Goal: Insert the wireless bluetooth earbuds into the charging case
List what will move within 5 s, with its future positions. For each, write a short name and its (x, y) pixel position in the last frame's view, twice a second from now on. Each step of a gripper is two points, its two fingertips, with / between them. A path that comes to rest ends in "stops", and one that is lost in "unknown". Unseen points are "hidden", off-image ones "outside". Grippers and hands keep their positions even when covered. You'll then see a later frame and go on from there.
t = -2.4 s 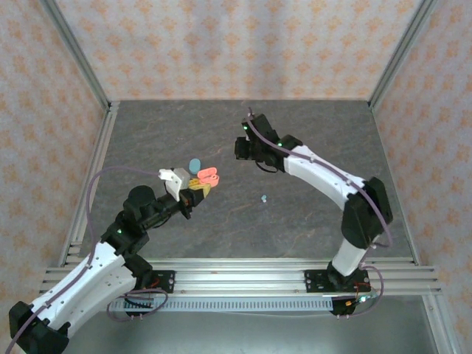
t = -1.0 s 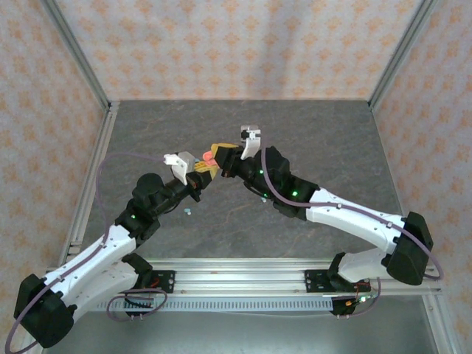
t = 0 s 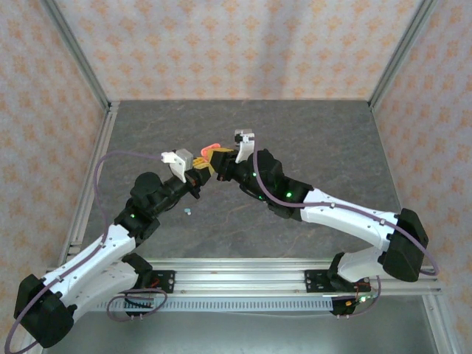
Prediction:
pink charging case: (212, 154) (212, 155) (213, 156) (213, 157) (212, 157) (212, 157) (211, 156) (215, 158) (232, 164) (237, 165) (239, 164)
pink earbud: hidden hidden hidden hidden hidden hidden hidden (221, 159) (237, 165) (243, 166) (245, 165)
robot's left gripper: (210, 160)/(212, 161) (211, 160)/(212, 161) (211, 162)/(212, 163) (210, 163)/(212, 164) (210, 163)/(212, 164) (210, 163)/(212, 164) (208, 162)/(209, 163) (212, 164)/(213, 165) (229, 170)/(230, 171) (234, 169)/(235, 170) (235, 167)/(235, 169)
robot's right gripper: (211, 152)/(214, 151) (211, 152)/(214, 152) (211, 156)/(213, 155) (207, 157)/(213, 156) (207, 158)/(214, 157) (207, 159)/(215, 157) (210, 159)/(219, 157) (229, 140)/(238, 139) (244, 143)/(252, 145) (236, 149)/(242, 153) (235, 152)/(241, 155)

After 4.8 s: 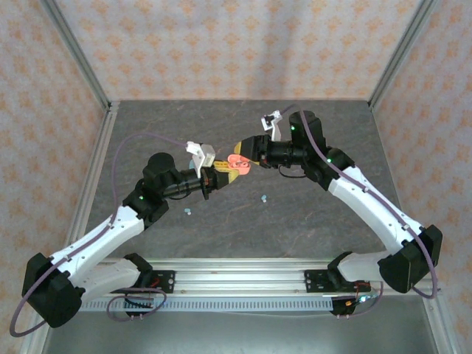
pink charging case: (239, 164) (238, 164) (239, 163) (240, 162) (237, 159) (237, 157) (238, 156) (241, 154) (244, 156) (267, 168) (272, 173)
robot's left gripper: (235, 168)/(236, 170) (234, 166)/(235, 168) (235, 166)/(236, 168) (235, 164)/(235, 166) (236, 164)/(237, 165) (231, 159)/(232, 161) (235, 158)/(236, 158) (239, 156)/(240, 157) (223, 156)/(231, 162) (186, 168)/(204, 170) (166, 181)/(185, 178)
robot's right gripper: (235, 151)/(241, 154) (236, 152)/(242, 155) (238, 152)/(243, 155) (240, 153)/(245, 155) (247, 159)/(252, 158) (256, 159)/(264, 156) (247, 155)/(253, 155) (245, 153)/(247, 153) (248, 153)/(250, 154) (273, 163)/(275, 165) (271, 169)/(275, 174)

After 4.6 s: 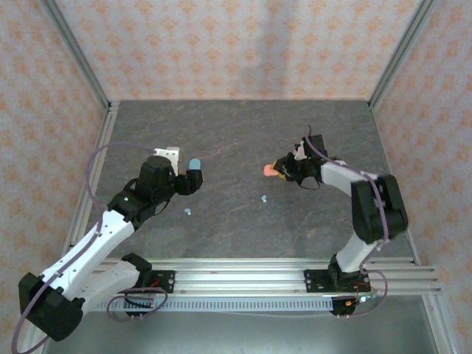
blue charging case: (195, 166) (195, 166) hidden (195, 166) (206, 168) (224, 171) (227, 178) (231, 178) (232, 177) (230, 159) (229, 148)
robot's left gripper: (181, 171)/(199, 172) (166, 182)/(187, 179) (175, 163)/(197, 164) (186, 166)/(201, 168) (191, 167)/(200, 169) (223, 173)/(230, 178) (227, 179)/(231, 186) (232, 178)/(235, 186) (231, 176)/(235, 185) (205, 144)/(219, 156) (211, 143)/(220, 153)
robot's right gripper: (274, 169)/(276, 171) (271, 171)/(278, 176) (278, 167)/(288, 173) (281, 163)/(291, 169) (281, 159)/(290, 165) (263, 158)/(272, 165) (244, 169)/(255, 175) (231, 177)/(242, 181) (233, 177)/(236, 178) (233, 158)/(235, 162) (234, 145)/(234, 149)

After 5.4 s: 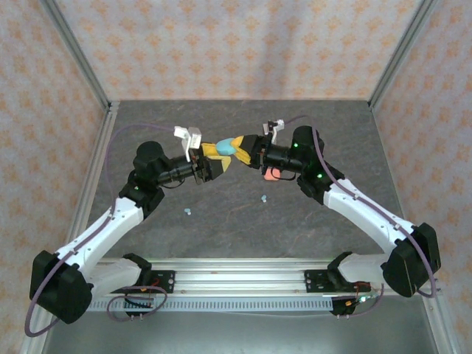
blue charging case: (227, 147) (226, 146) (225, 147) (225, 147) (225, 148) (224, 154) (225, 166) (225, 170) (225, 171) (224, 169) (225, 167)
robot's left gripper: (224, 149)/(230, 158) (224, 148)/(230, 156) (224, 147)/(230, 156) (226, 148)/(230, 155) (226, 150)/(229, 155) (223, 156)/(226, 161) (225, 166)/(226, 172) (225, 171)/(226, 177) stops
robot's right gripper: (233, 145)/(233, 149) (232, 145)/(232, 149) (231, 146)/(232, 150) (231, 147)/(231, 151) (231, 147)/(232, 154) (247, 146)/(252, 149) (238, 168)/(246, 160) (233, 175)/(240, 165) (229, 176)/(235, 167) (230, 171)/(234, 166) (233, 153)/(239, 150)

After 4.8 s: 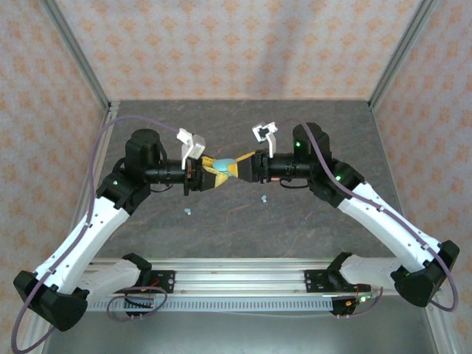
robot's left gripper: (225, 170)/(226, 176) (226, 173)/(227, 179) (224, 174)/(226, 180) (225, 172)/(227, 178) (224, 171)/(226, 177) (225, 172)/(227, 178) (226, 174)/(227, 180) (225, 177)/(227, 183) (224, 170)/(229, 187) (226, 167)/(230, 183) (230, 175)/(232, 182)
robot's right gripper: (230, 166)/(235, 163) (236, 148)/(243, 146) (248, 151)/(256, 150) (236, 179)/(247, 173) (232, 177)/(243, 169) (229, 172)/(241, 165) (226, 167)/(236, 161) (228, 164)/(229, 163) (234, 162)/(235, 161) stops

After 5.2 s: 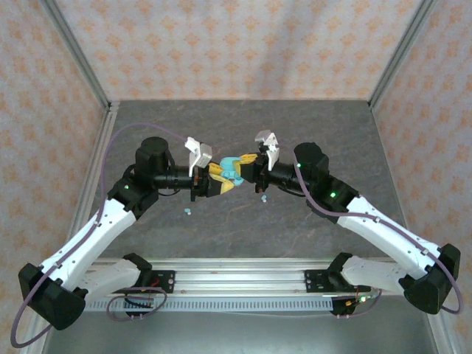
blue charging case: (232, 171) (229, 170) (228, 172) (217, 177) (211, 181) (205, 186) (201, 189) (200, 189) (199, 189) (201, 188) (205, 187)
blue earbud: (187, 212) (187, 212) (187, 212) (187, 212) hidden hidden hidden hidden hidden (228, 204) (249, 206)
robot's left gripper: (230, 176)/(232, 182) (228, 174)/(230, 180) (226, 173)/(228, 179) (215, 179)/(218, 184) (204, 188)/(207, 194) (200, 191)/(203, 198) (199, 191)/(202, 198) (198, 191)/(201, 197) (197, 191)/(200, 198) (199, 190)/(202, 197) (203, 189)/(206, 195)
robot's right gripper: (235, 163)/(236, 162) (232, 165)/(238, 158) (237, 162)/(247, 154) (259, 150)/(271, 153) (204, 185)/(209, 185) (180, 202)/(187, 199) (180, 214)/(188, 208) (184, 212)/(190, 206) (188, 209)/(191, 207) (237, 197)/(239, 196) (247, 203)/(253, 201)

